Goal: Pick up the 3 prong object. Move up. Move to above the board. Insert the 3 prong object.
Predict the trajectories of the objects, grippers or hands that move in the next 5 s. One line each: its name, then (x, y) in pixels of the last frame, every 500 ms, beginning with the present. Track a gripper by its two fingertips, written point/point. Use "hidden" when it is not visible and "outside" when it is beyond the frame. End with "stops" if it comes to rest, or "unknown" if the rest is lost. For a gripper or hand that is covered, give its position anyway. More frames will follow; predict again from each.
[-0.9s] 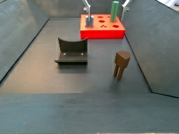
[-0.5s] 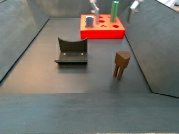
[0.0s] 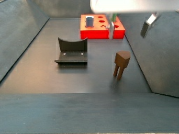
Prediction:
brown three-prong object: (121, 63) (121, 63) (121, 63) (122, 60) (122, 58) (125, 49) (122, 33) (123, 12) hidden hidden hidden
gripper: (113, 38)/(140, 37) (112, 56)/(137, 54) (116, 63)/(130, 62) (120, 63)/(131, 62) (118, 59)/(129, 59) (119, 50)/(131, 50) (117, 32)/(129, 32) (118, 7)/(131, 9) outside outside outside

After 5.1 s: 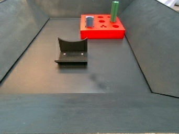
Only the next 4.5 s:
brown three-prong object: hidden hidden hidden hidden (105, 6) (104, 9) (106, 11) (105, 14) (104, 15) (104, 20)
gripper: outside outside outside outside (102, 1)/(110, 1) (100, 6)/(108, 7) (102, 8)/(110, 8) (102, 12)/(109, 13) (101, 13)/(107, 14) (101, 18)/(107, 19)

